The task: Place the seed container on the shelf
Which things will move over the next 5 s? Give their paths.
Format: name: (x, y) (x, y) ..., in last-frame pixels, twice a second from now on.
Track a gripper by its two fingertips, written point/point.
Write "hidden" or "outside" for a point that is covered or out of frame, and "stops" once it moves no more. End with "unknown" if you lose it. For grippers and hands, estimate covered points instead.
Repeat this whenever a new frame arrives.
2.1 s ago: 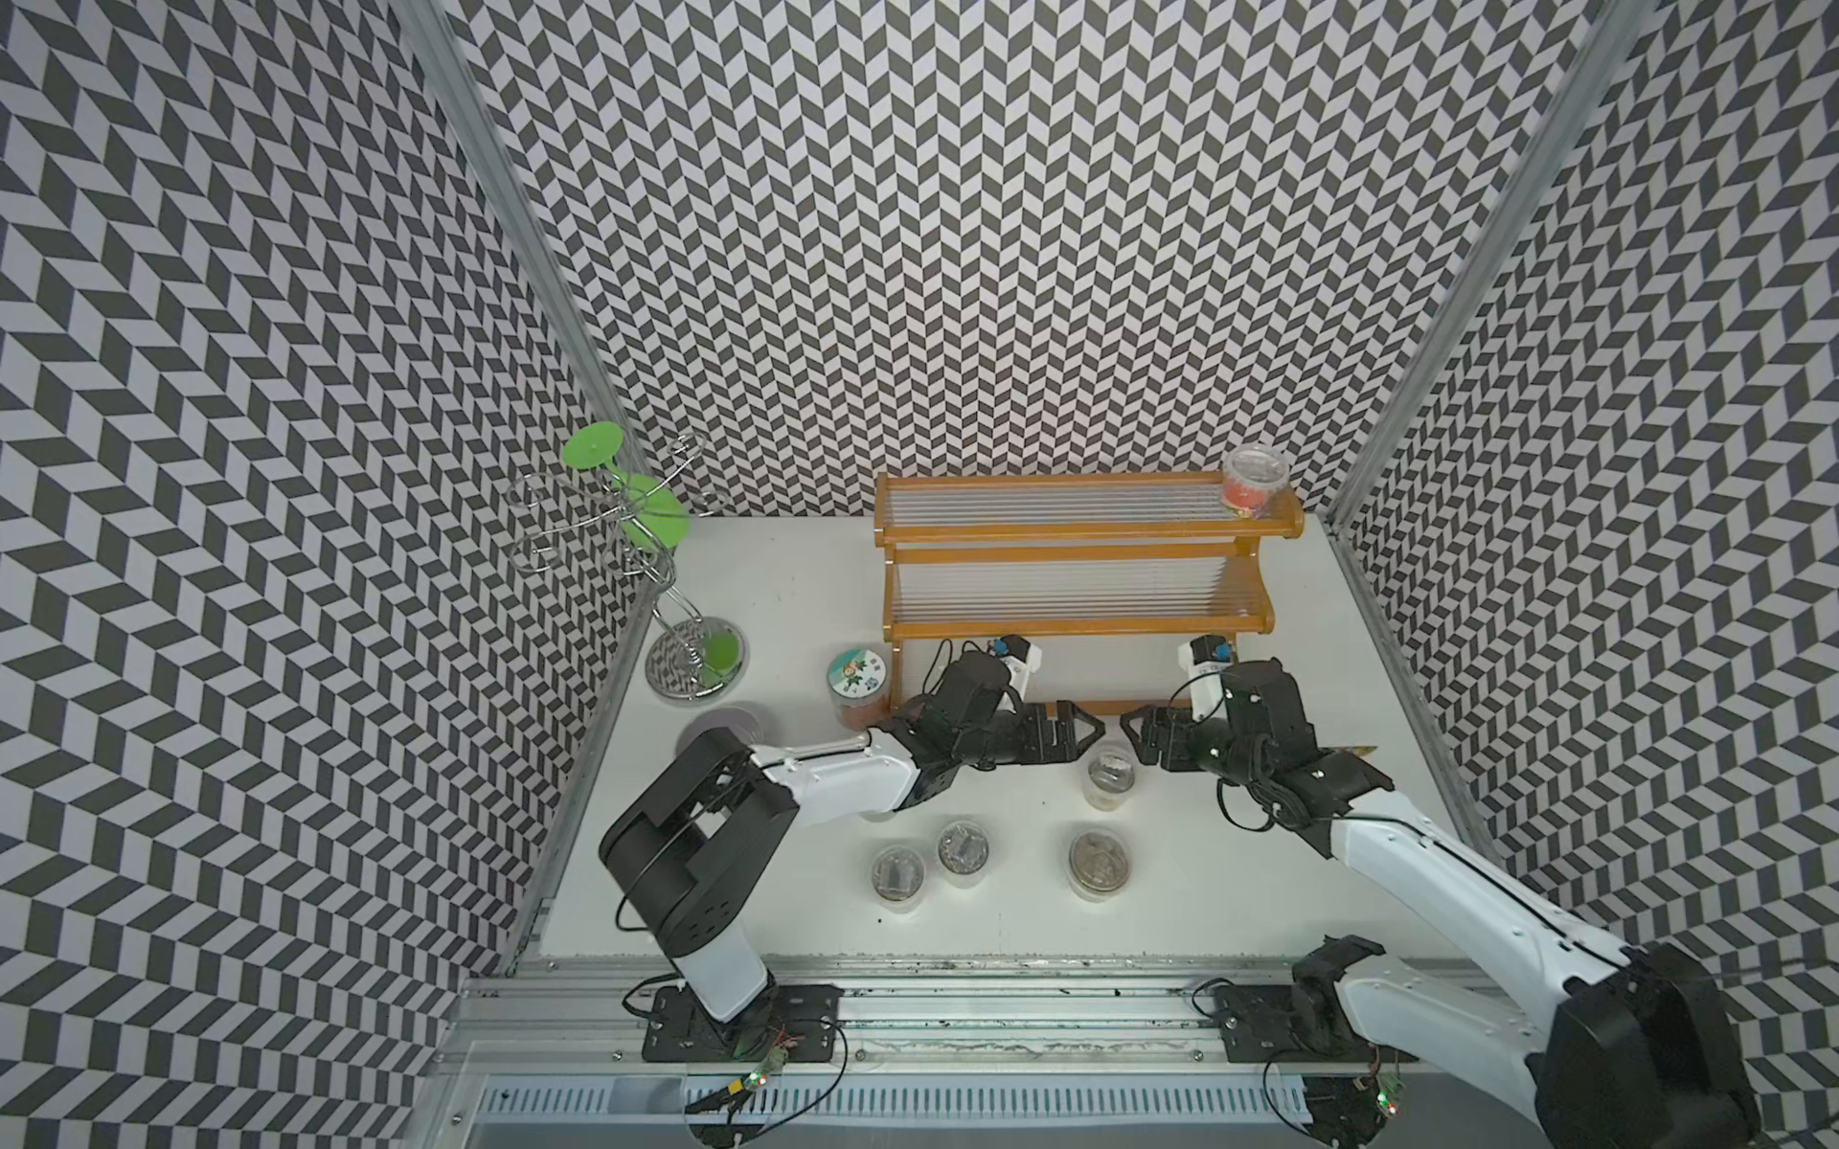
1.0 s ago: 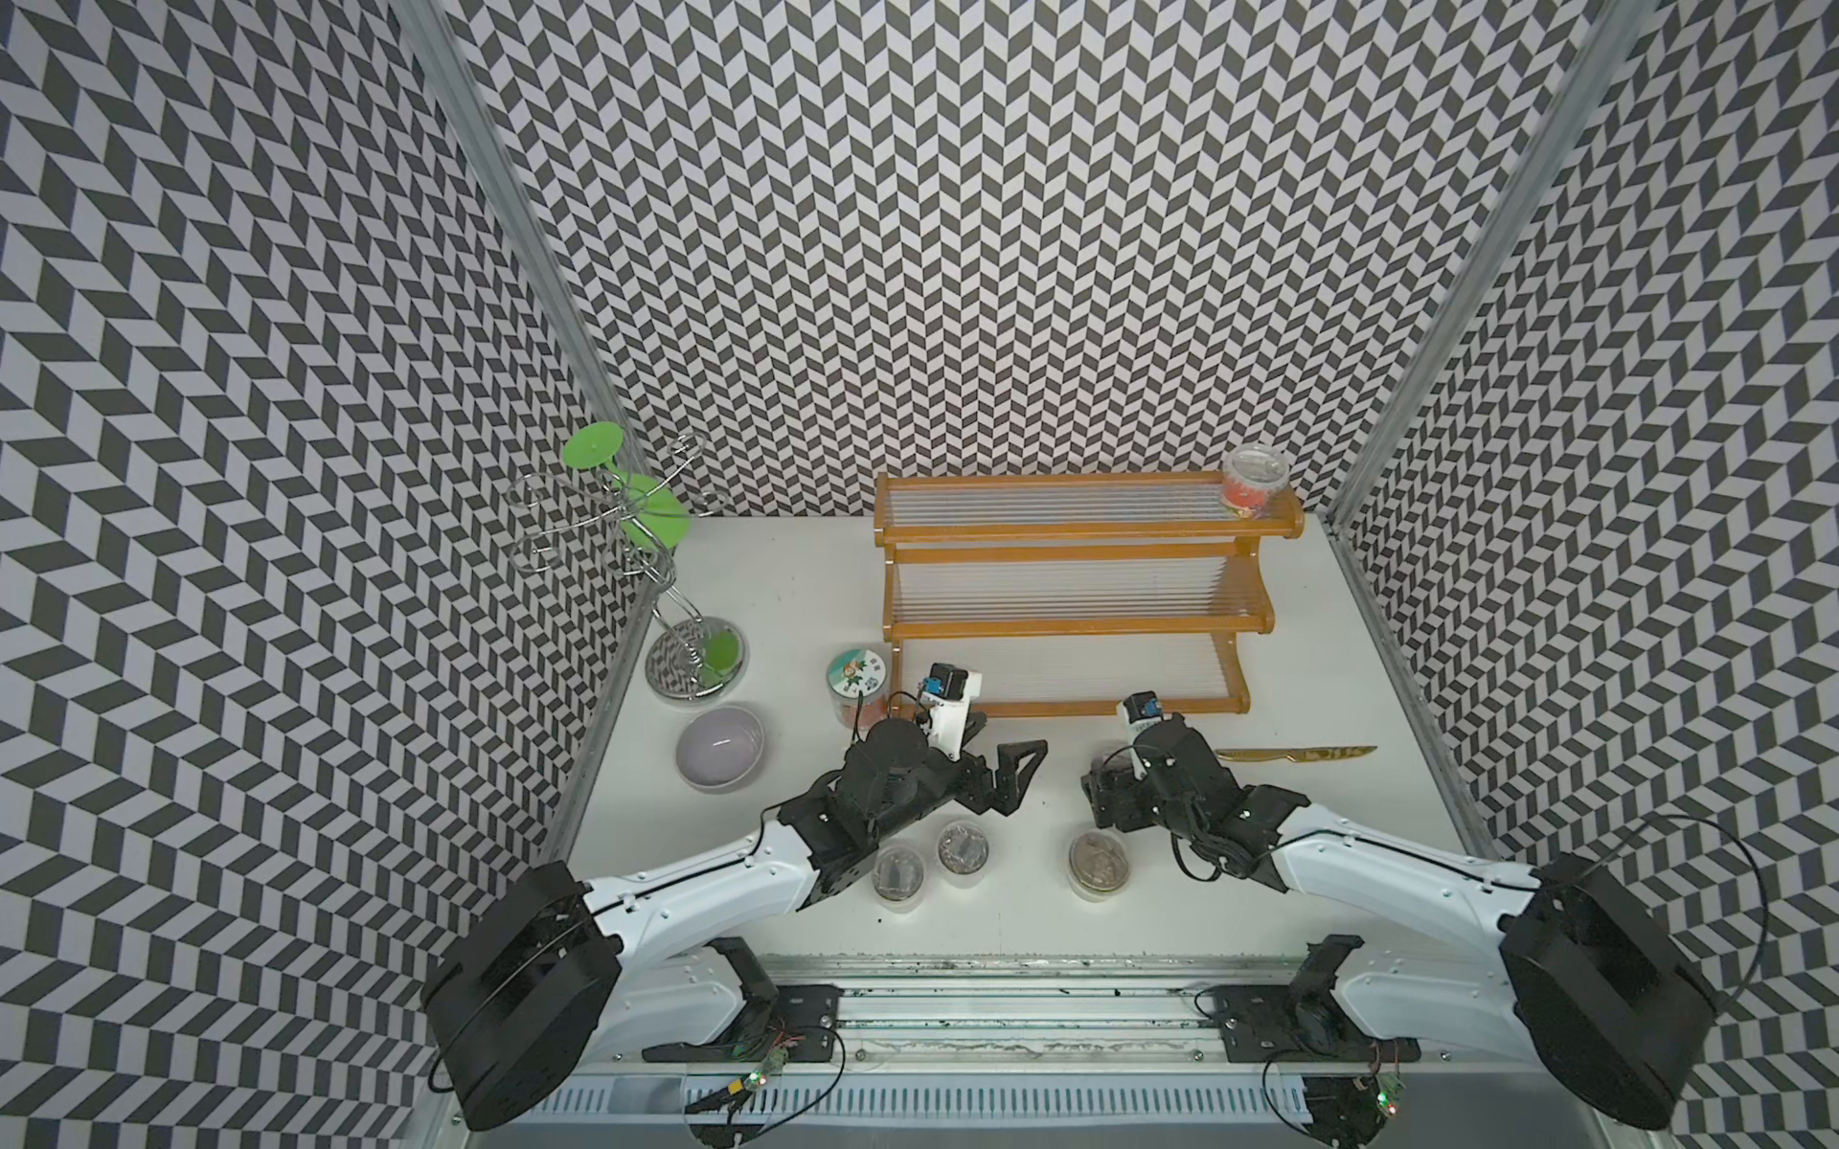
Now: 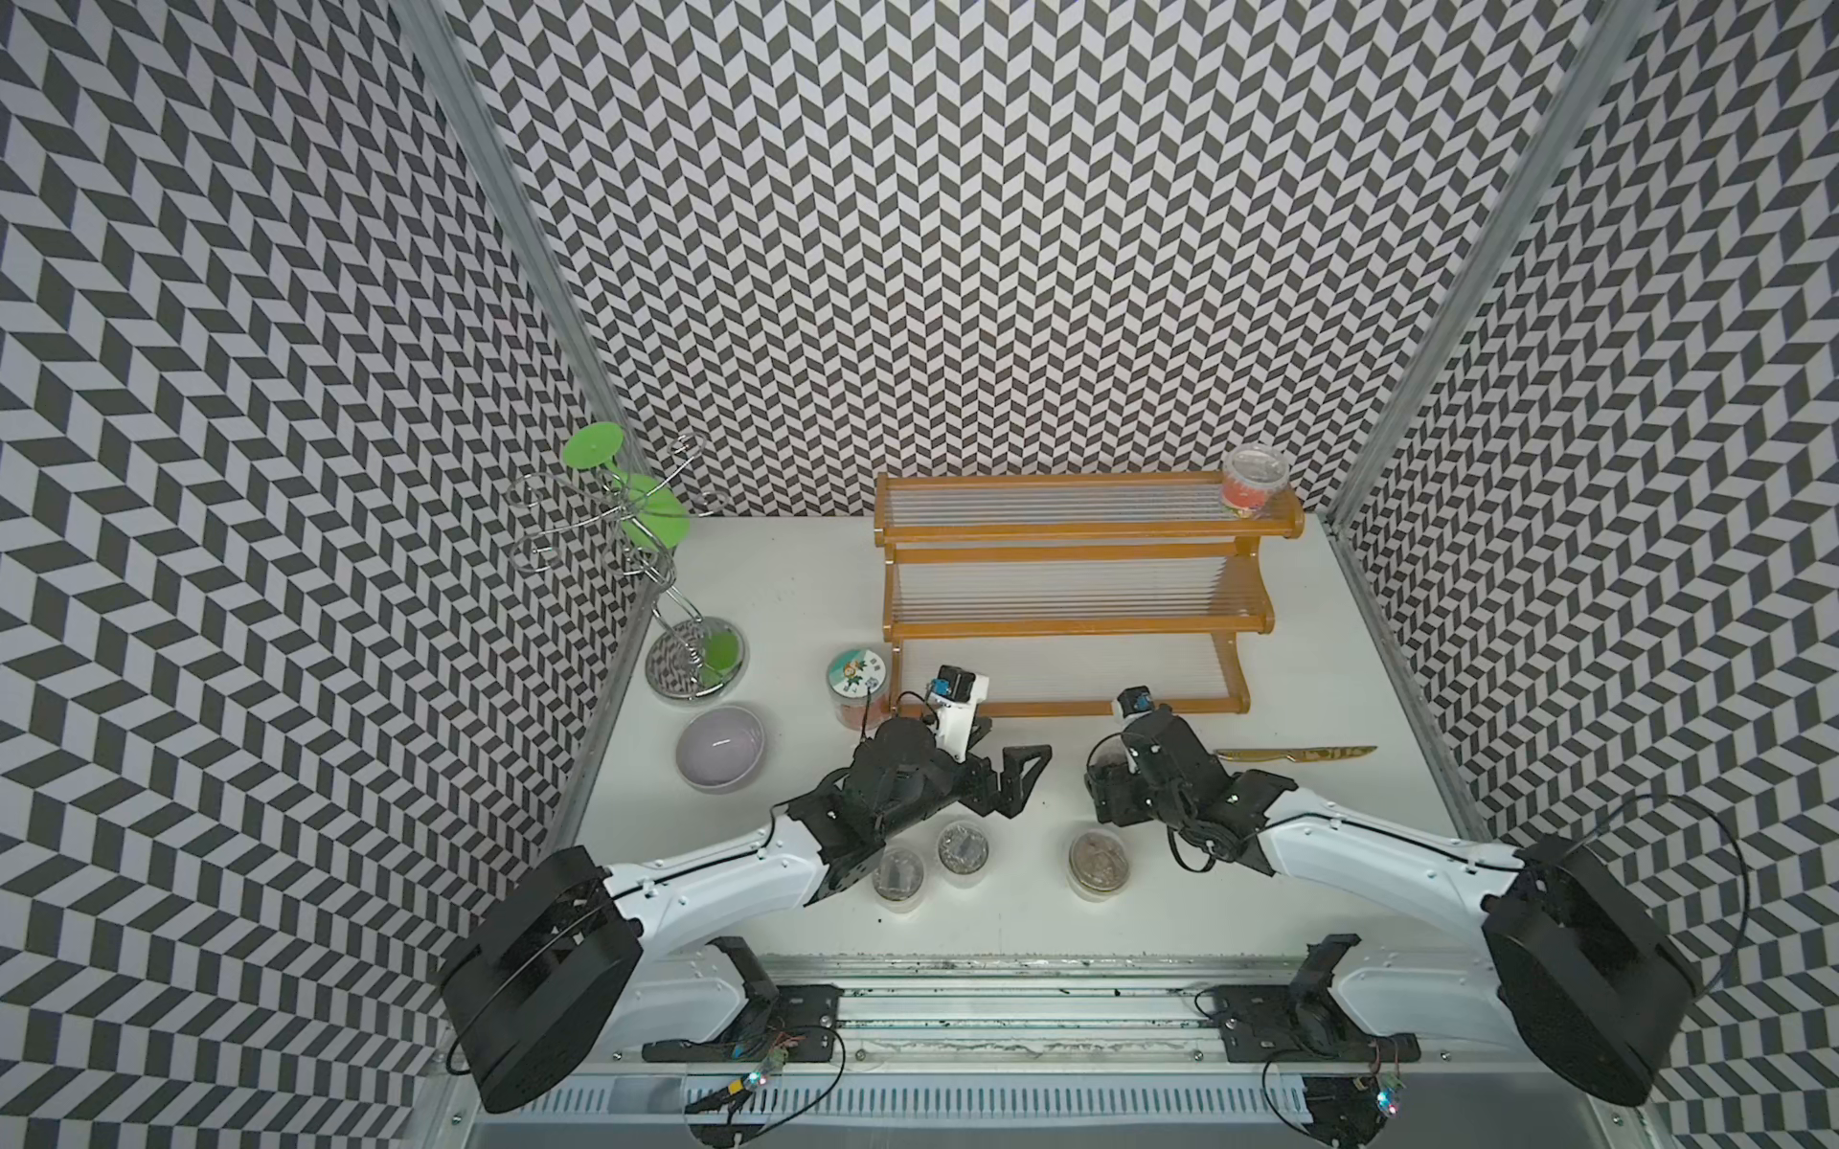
clear seed container with yellow label: (1109, 773) (1109, 761) (1124, 692) (1143, 620) (1163, 549) (1184, 477) hidden hidden hidden hidden (1184, 480)
robot's left gripper: (992, 724)/(1050, 753) (993, 724)/(1050, 753) (996, 716)/(1054, 746) (1031, 677)/(1088, 717) (1090, 621)/(1146, 668) (1112, 586)/(1171, 631) (1114, 587)/(1172, 633) (1115, 588)/(1173, 634) (1116, 590)/(1173, 636) (1104, 581)/(1164, 629) (1039, 599)/(1102, 643)
robot's right gripper: (1087, 780)/(1140, 768) (1090, 766)/(1140, 755) (1098, 697)/(1153, 688) (1115, 584)/(1176, 576) (1151, 507)/(1212, 503) (1159, 476)/(1218, 474) (1155, 478)/(1215, 476) (1153, 479)/(1215, 477) (1154, 473)/(1219, 471) (1167, 454)/(1235, 452) (1167, 518)/(1242, 507)

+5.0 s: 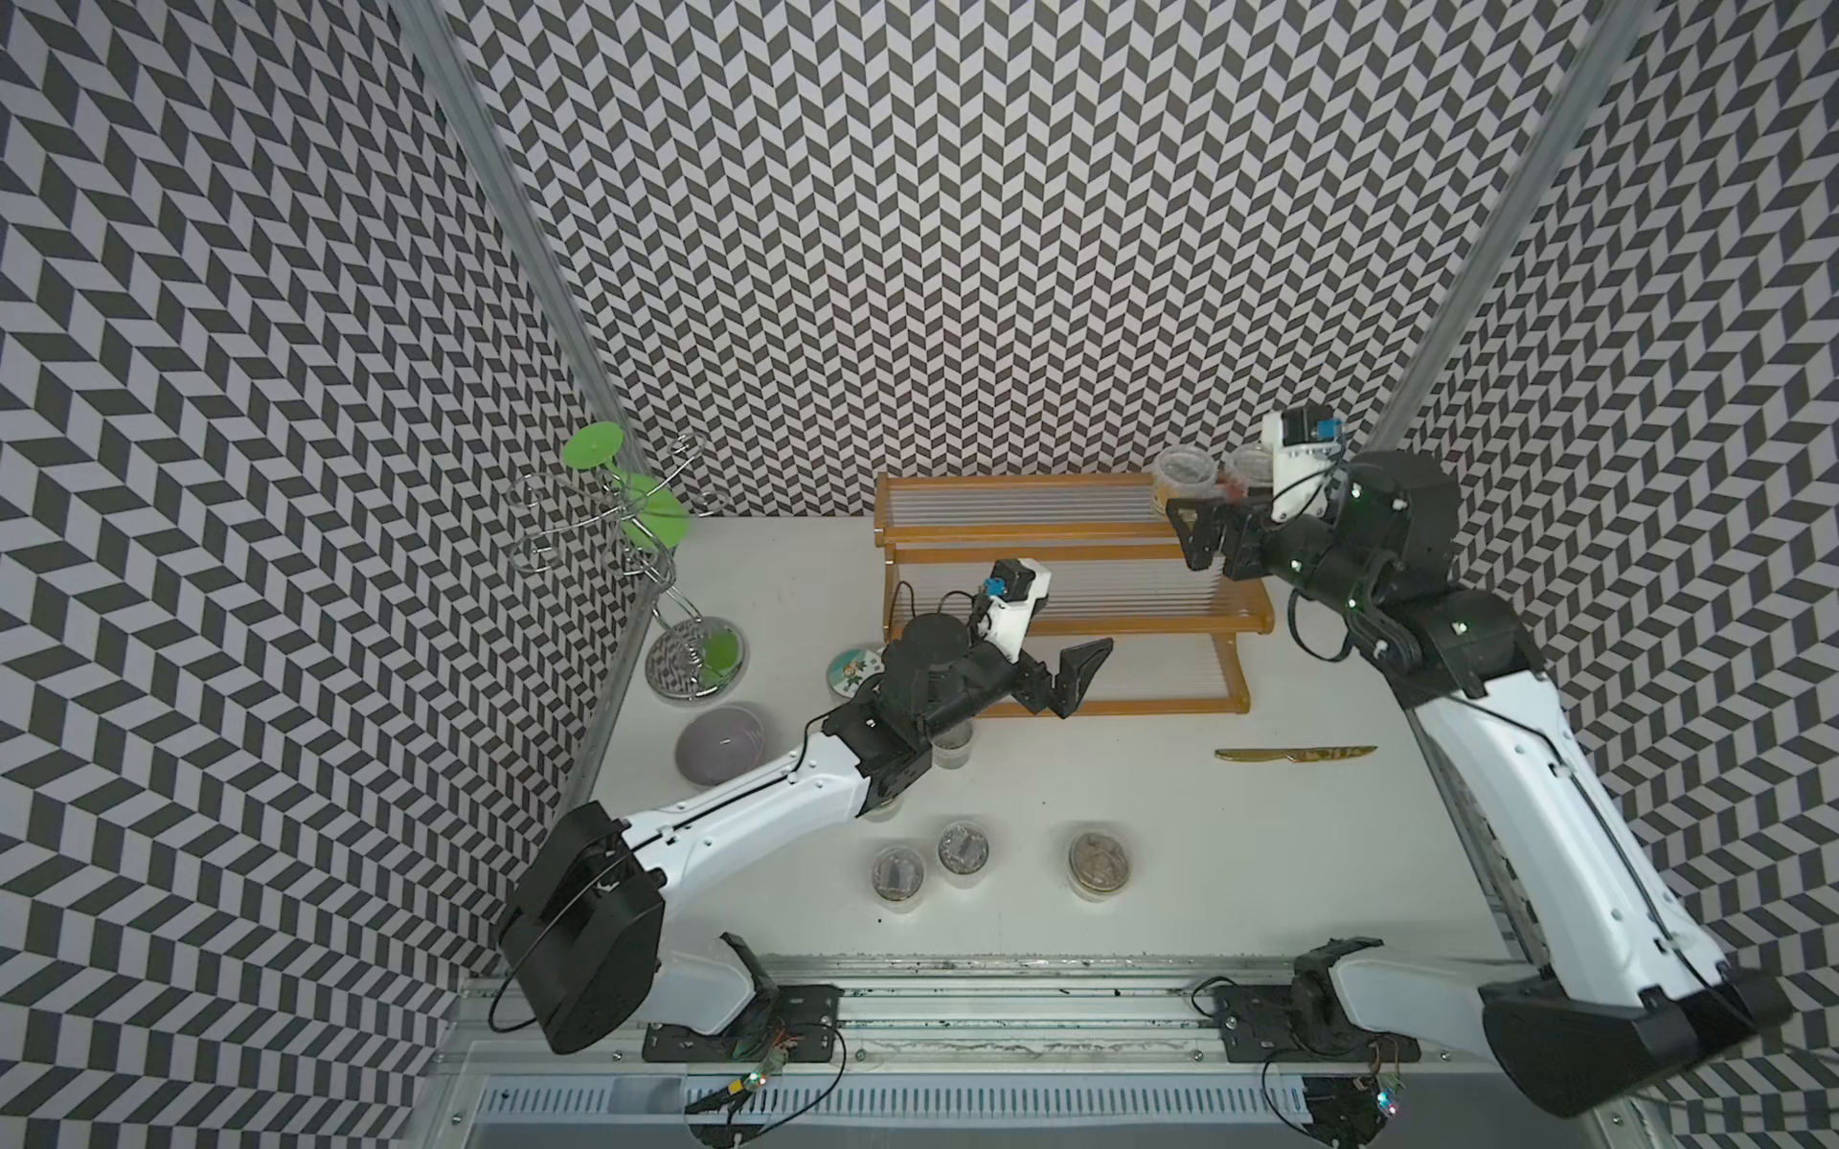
clear seed container with purple label: (963, 853) (963, 853) (963, 853) (963, 853) (963, 853) (963, 853) (964, 852) (967, 849) (976, 829) (983, 811) (983, 807)
robot's left gripper: (1046, 596)/(1108, 641) (954, 661)/(1018, 692) (926, 696)/(991, 718) (865, 745)/(931, 742) (839, 761)/(908, 750) (844, 752)/(914, 744) (878, 779)/(941, 774) (880, 828)/(941, 812) (882, 826)/(943, 812) stops
robot's right gripper: (1170, 504)/(1247, 495) (1134, 666)/(1195, 652) (1111, 736)/(1157, 735) (1018, 827)/(1056, 792) (962, 882)/(992, 819) (954, 883)/(978, 818) (946, 877)/(971, 810) (949, 878)/(972, 818) (960, 858)/(984, 805) (967, 832)/(997, 778) (962, 828)/(993, 776)

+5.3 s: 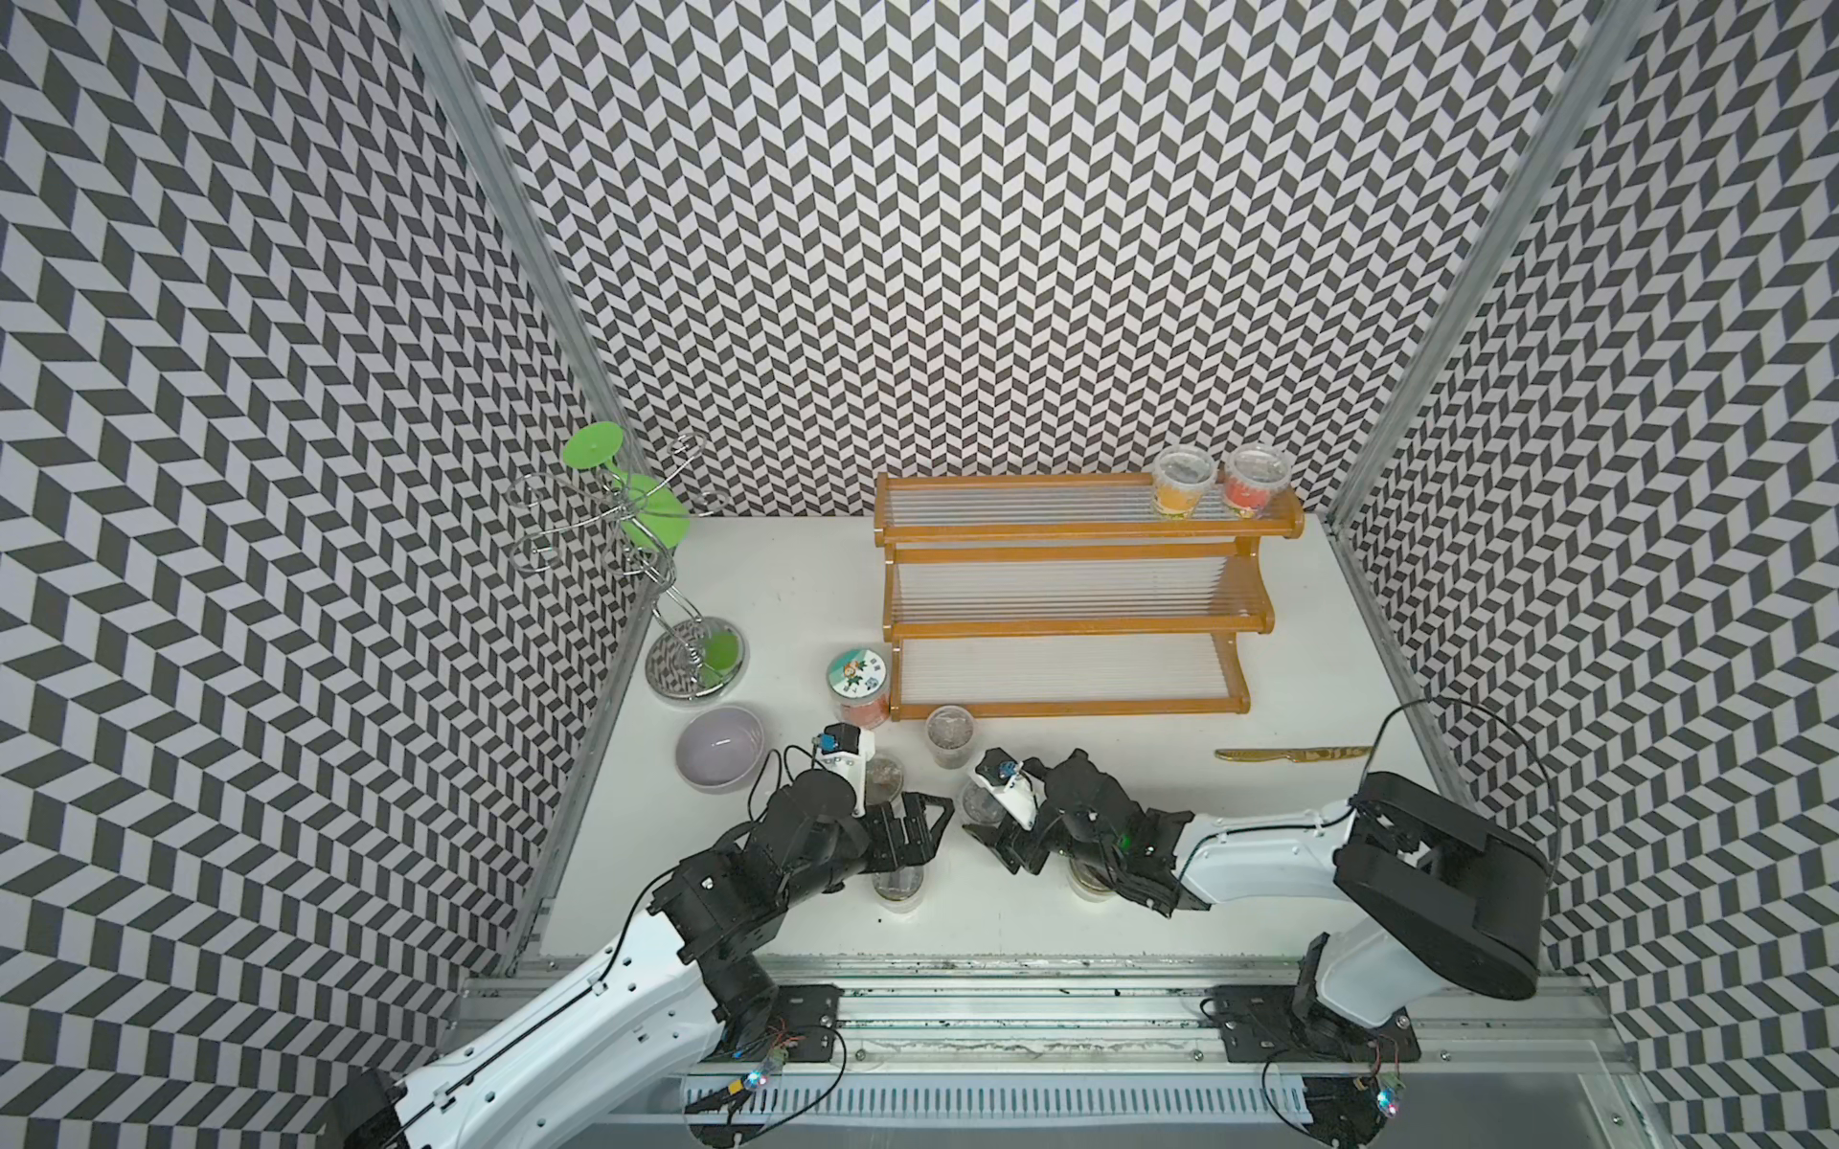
clear seed container with purple label: (983, 804) (1011, 747) (1031, 701) (1040, 707) (1060, 635) (1079, 551) (1109, 484) stops
robot's left gripper: (889, 813)/(950, 805) (902, 772)/(963, 778) (929, 710)/(990, 754) (929, 709)/(990, 751) (953, 704)/(1011, 749) (1012, 630)/(1071, 685) (1032, 608)/(1092, 663) stops
robot's right gripper: (965, 826)/(994, 777) (988, 762)/(1026, 720) (1004, 708)/(1052, 674) (1019, 710)/(1068, 679) (1033, 643)/(1088, 616) (1050, 555)/(1112, 534) (1086, 485)/(1149, 473) (1079, 467)/(1140, 454) (1085, 471)/(1144, 459) (1082, 462)/(1146, 450) (1077, 453)/(1143, 440)

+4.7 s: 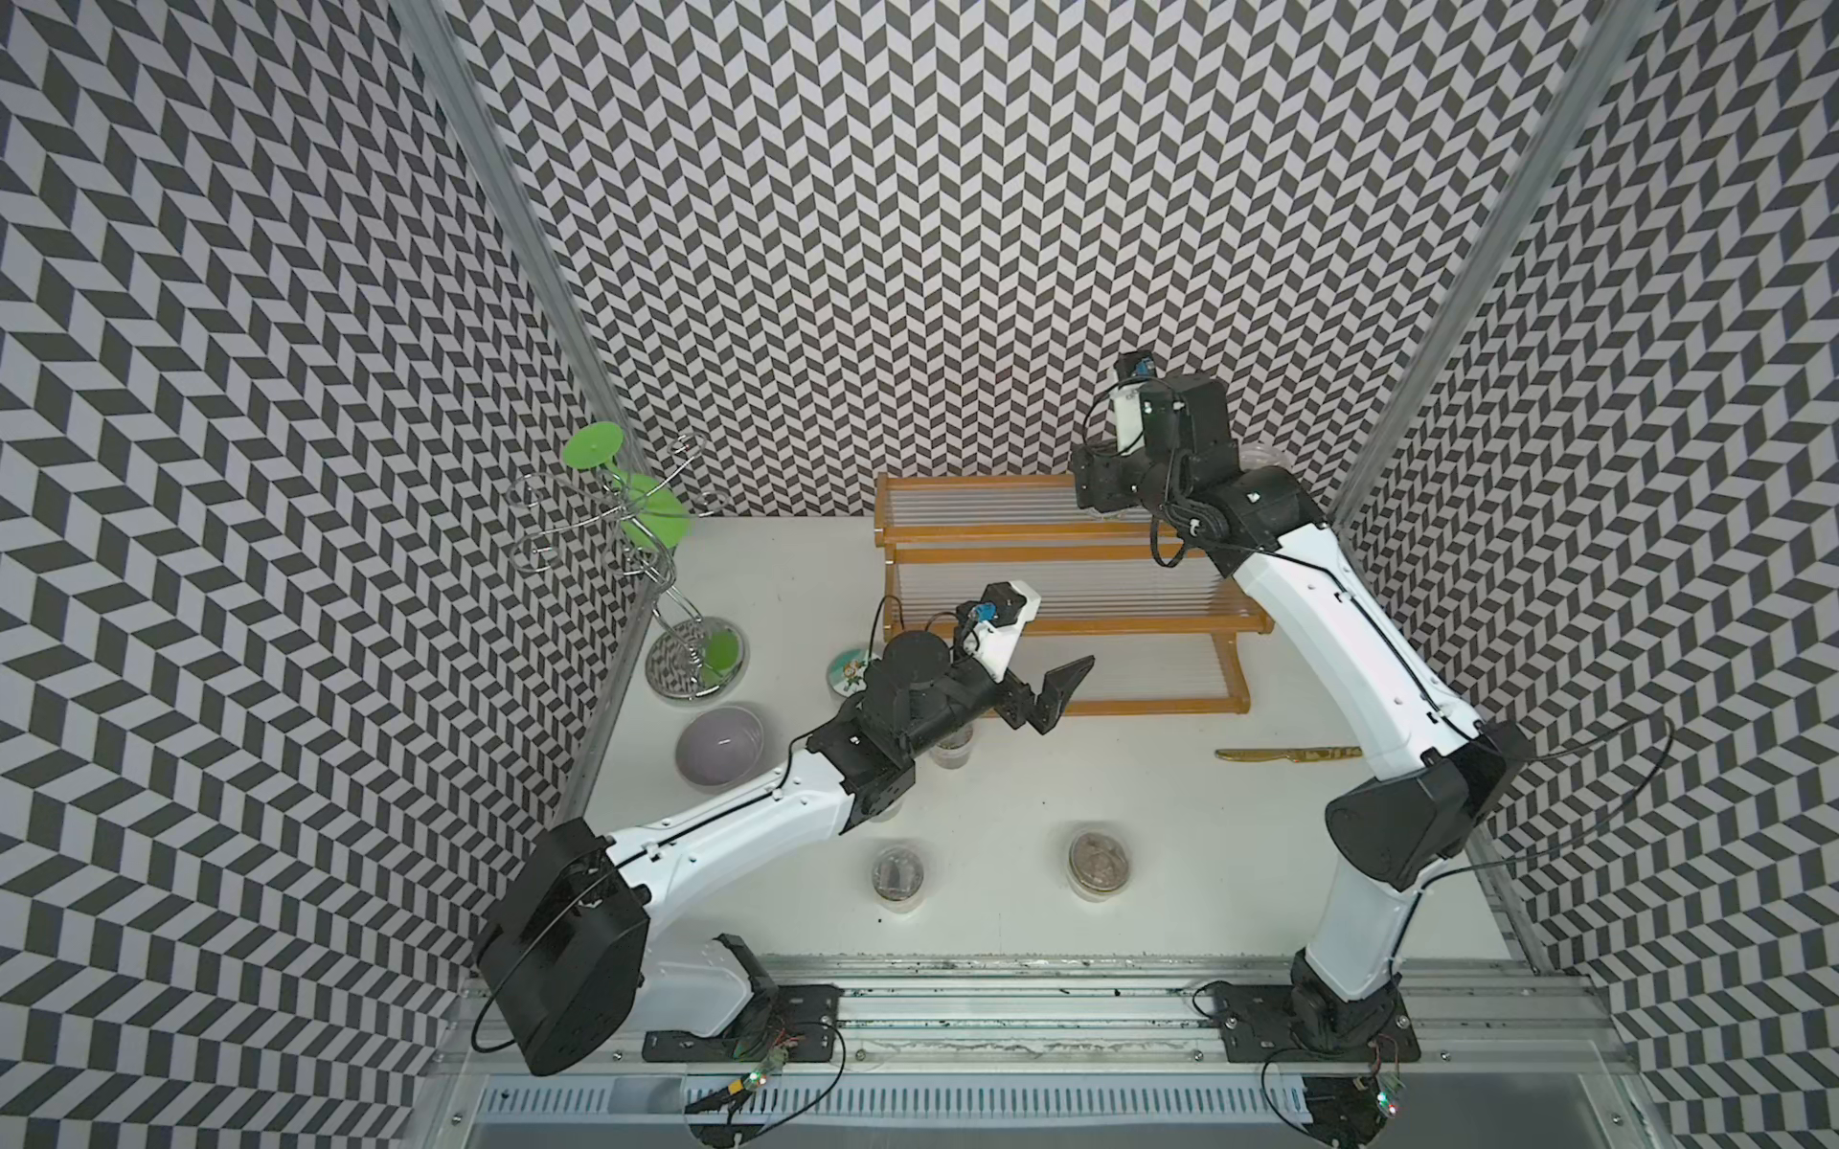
robot's left gripper: (1031, 606)/(1092, 661) (1022, 598)/(1085, 651) (978, 623)/(1044, 666) (949, 667)/(1014, 701) (909, 698)/(975, 717) (897, 716)/(964, 729) (875, 712)/(942, 718) (862, 716)/(920, 710) (853, 705)/(913, 700) (865, 711)/(923, 708) (930, 705)/(972, 707)
robot's right gripper: (1079, 456)/(1144, 444) (1087, 445)/(1155, 432) (1088, 530)/(1148, 503) (1065, 672)/(1109, 623) (1033, 754)/(1070, 698) (1022, 789)/(1063, 726) (996, 785)/(1041, 730) (956, 756)/(1008, 727) (915, 734)/(975, 709) (961, 763)/(1023, 736) (1001, 768)/(1057, 736)

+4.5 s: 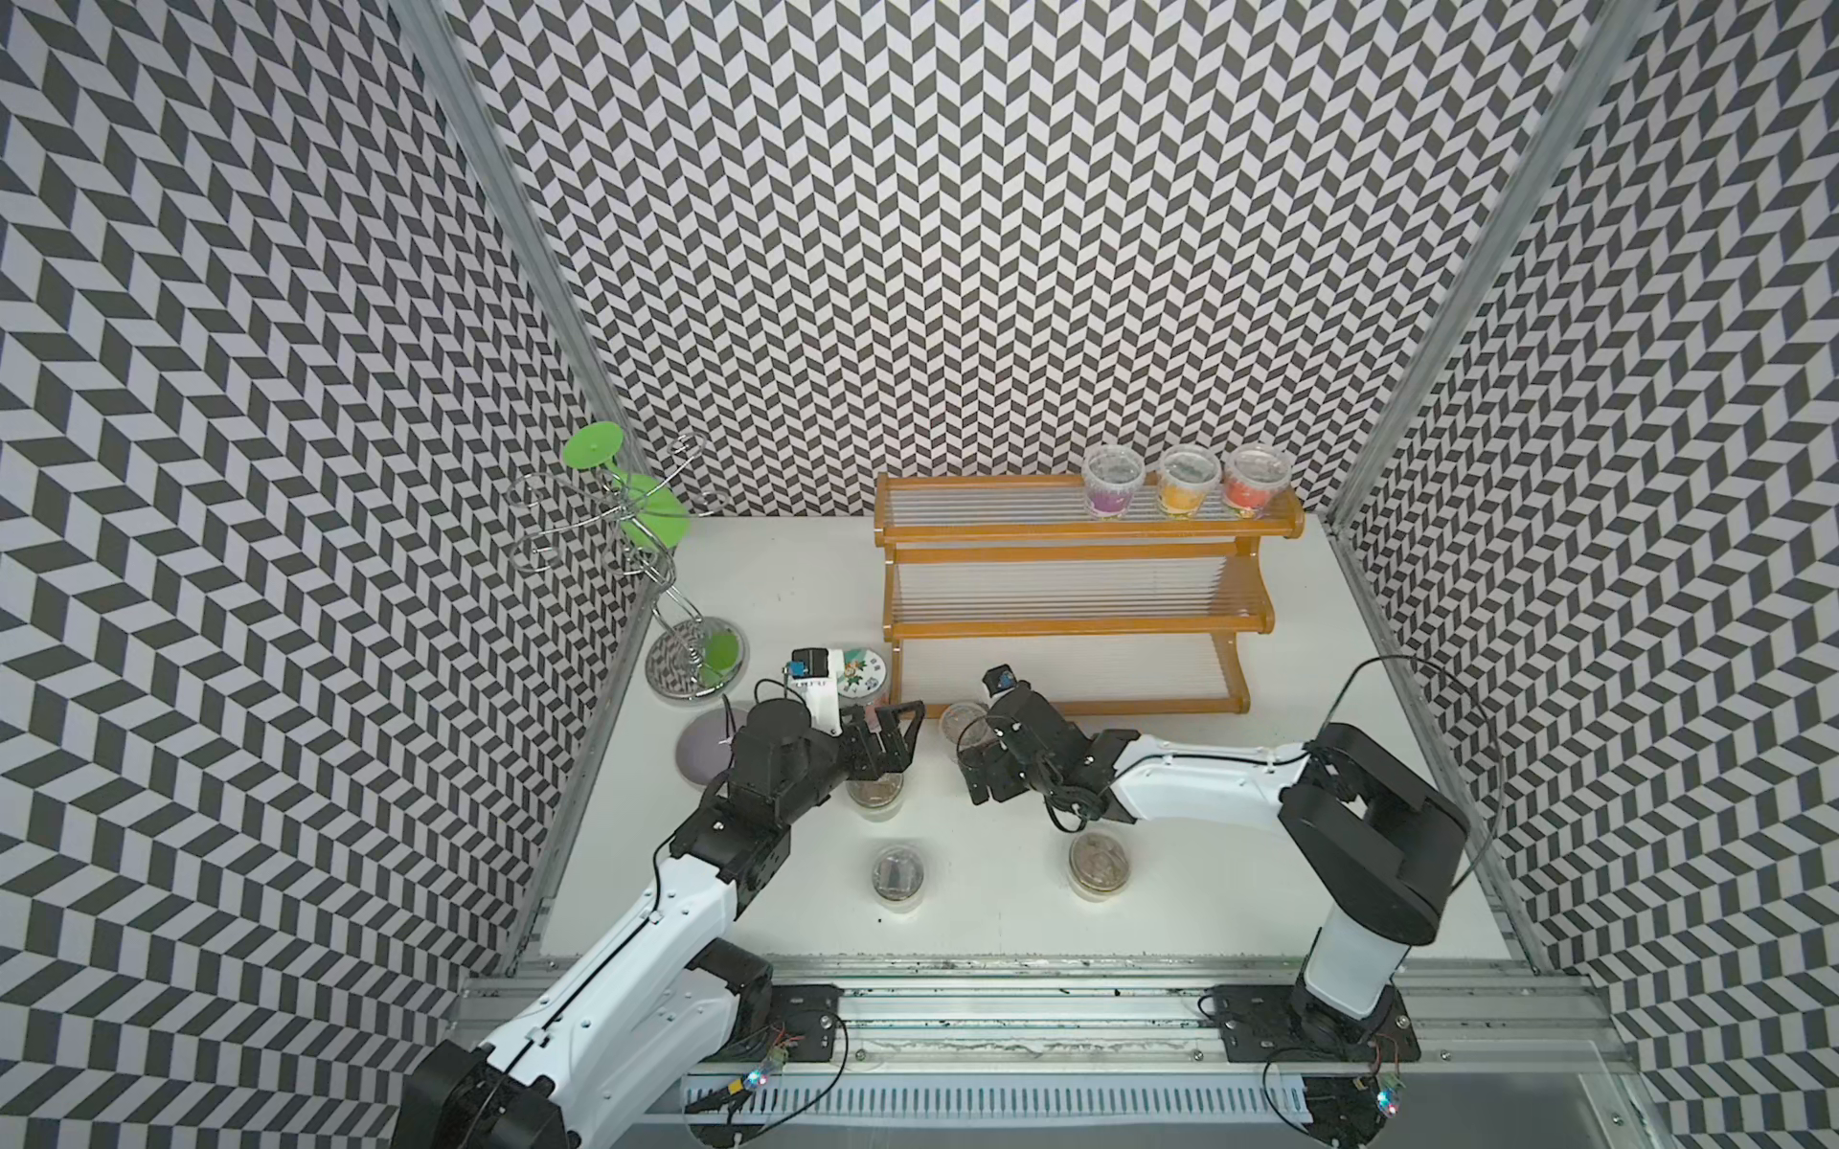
clear container with brownish seeds: (965, 732) (965, 732) (965, 732) (982, 741) (1006, 754) stops
robot's left gripper: (865, 711)/(923, 708) (930, 705)/(972, 707) (928, 712)/(961, 712) (949, 720)/(972, 723) (977, 750)/(992, 752) stops
robot's right gripper: (961, 763)/(1023, 736) (1001, 768)/(1057, 736) (981, 773)/(1031, 740) (983, 772)/(1035, 736) (1004, 782)/(1050, 734) (1008, 779)/(1050, 720) (1003, 789)/(1041, 731) (992, 784)/(1027, 725) stops

